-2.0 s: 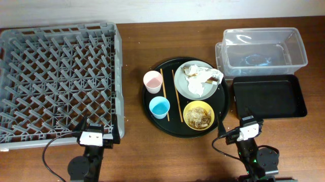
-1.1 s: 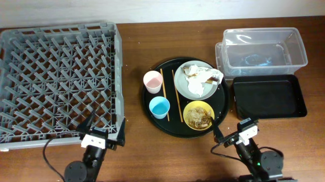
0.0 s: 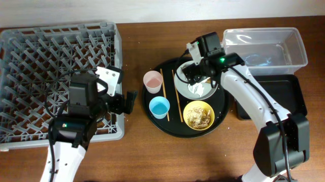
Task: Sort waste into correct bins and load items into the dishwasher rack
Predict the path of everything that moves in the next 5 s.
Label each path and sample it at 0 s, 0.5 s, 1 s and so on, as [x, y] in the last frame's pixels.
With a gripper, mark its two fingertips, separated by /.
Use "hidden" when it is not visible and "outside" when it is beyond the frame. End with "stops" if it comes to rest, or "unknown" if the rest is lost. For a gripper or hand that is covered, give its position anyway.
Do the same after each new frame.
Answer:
crumpled white napkin: [201, 79] [201, 79] [201, 79] [218, 62] [247, 45] [248, 53] [245, 58] stops
gold wrapper: [200, 76] [200, 76] [199, 80] [197, 85] [196, 85] [196, 85] [196, 85] [196, 80] [196, 65] [233, 54] [239, 52]
robot's right gripper: [189, 74]/[209, 61] [186, 86]/[203, 73] [196, 83]/[197, 82] [199, 50]/[199, 50] [272, 17]/[272, 17] [247, 31]/[269, 39] [188, 68]/[211, 58] [192, 90]/[204, 84] [200, 72]/[200, 72] [249, 40]/[256, 46] [239, 46]/[259, 55]

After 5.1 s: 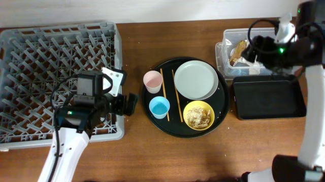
yellow bowl: [199, 115] [199, 115] [199, 115] [203, 115] [213, 108] [236, 87] [260, 80] [267, 79] [275, 77] [270, 80] [243, 91]
food scraps: [199, 117] [199, 117] [199, 117] [204, 117] [213, 111] [239, 91] [266, 91] [268, 101] [264, 101] stops
robot's left gripper: [113, 92]/[137, 98] [103, 90]/[129, 89] [93, 90]/[121, 88] stops
robot's right gripper: [242, 55]/[263, 63] [211, 87]/[231, 90] [181, 108]/[192, 109] [188, 114]/[189, 115] [194, 115]/[194, 115] [229, 85]/[229, 85] [262, 77]/[262, 77] [269, 76]/[269, 76] [282, 76]/[282, 76] [283, 75]/[283, 75] [223, 79]/[223, 79]

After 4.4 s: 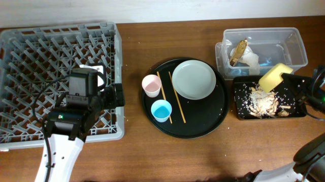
yellow bowl: [275, 77] [249, 89] [222, 100] [201, 110] stops
blue cup: [161, 111] [162, 111] [162, 111] [163, 111] [164, 109] [165, 107] [168, 96] [173, 83] [177, 71] [152, 71] [150, 75]
robot's left gripper: [93, 92]/[121, 89] [93, 92]/[121, 89] [93, 91]/[121, 89] [93, 91]/[121, 89] [93, 91]/[121, 88] [93, 91]/[121, 89] [132, 84]/[152, 90] [149, 88]/[160, 105] [161, 80]/[162, 96] [155, 74]/[154, 86] [155, 75]/[154, 84]
robot's right gripper: [283, 75]/[283, 75] [244, 72]/[244, 72] [192, 109]/[192, 109] [184, 105]/[193, 104] [168, 107]/[175, 107] [169, 111]/[169, 111] [193, 86]/[193, 86] [194, 94]/[194, 94] [191, 70]/[191, 70] [162, 69]/[162, 69] [157, 73]/[157, 73]

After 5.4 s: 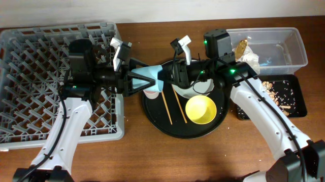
blue cup: [148, 78] [137, 71] [127, 69] [116, 88] [105, 106] [106, 109] stops
pink cup: [151, 87] [151, 87] [151, 87] [151, 87] [151, 87] [151, 87] [153, 90] [170, 65] [160, 62] [155, 62] [157, 63]
robot's left gripper: [155, 70]/[154, 82] [155, 71]/[155, 80] [122, 55]/[128, 59] [83, 94]/[100, 88] [96, 105]/[112, 101] [92, 79]/[118, 74] [101, 75]/[127, 71] [147, 60]/[153, 61] [161, 65]/[163, 66] stops
robot's right gripper: [157, 76]/[158, 76] [162, 73]/[165, 71] [181, 65]/[192, 65] [182, 68]/[195, 69] [182, 70]/[196, 71] [163, 81]/[178, 79] [162, 91]/[162, 91] [180, 65]/[180, 65] [162, 59]/[162, 59] [163, 60]/[163, 60] [167, 61]/[167, 61]

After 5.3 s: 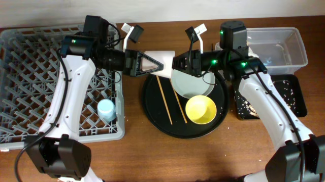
pink cup: [159, 64] [143, 67] [126, 71] [113, 75] [103, 80] [107, 84] stops
robot's left gripper: [159, 64]/[162, 66] [159, 63]/[161, 65] [149, 61]/[155, 63] [92, 76]/[109, 76] [93, 78]/[109, 77] [94, 73]/[120, 70] [149, 83]/[170, 86] [167, 93]/[187, 97] [167, 96]/[185, 99] [176, 99]/[194, 103] [180, 102]/[196, 106]
robot's right gripper: [168, 64]/[168, 64] [169, 66]/[169, 66] [177, 60]/[184, 59] [181, 73]/[200, 75] [182, 73]/[201, 76] [184, 77]/[203, 80] [213, 86]/[231, 91] [218, 89]/[235, 94] [218, 96]/[234, 101] [216, 96]/[240, 103] [221, 98]/[246, 104]

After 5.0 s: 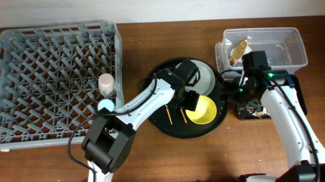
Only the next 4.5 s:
yellow bowl: [201, 110] [201, 110] [201, 108] [103, 38] [57, 31] [77, 36] [87, 35] [99, 43] [102, 47] [102, 49]
robot's left gripper: [180, 102]/[196, 106] [185, 106]/[190, 107] [187, 105]/[187, 105] [93, 40]/[93, 40] [56, 37]/[56, 37] [71, 41]/[71, 41] [82, 38]/[82, 38] [93, 41]/[100, 41] [118, 29]/[140, 37] [168, 57]/[190, 59]
robot's right gripper: [221, 98]/[246, 104] [239, 93]/[263, 104] stops

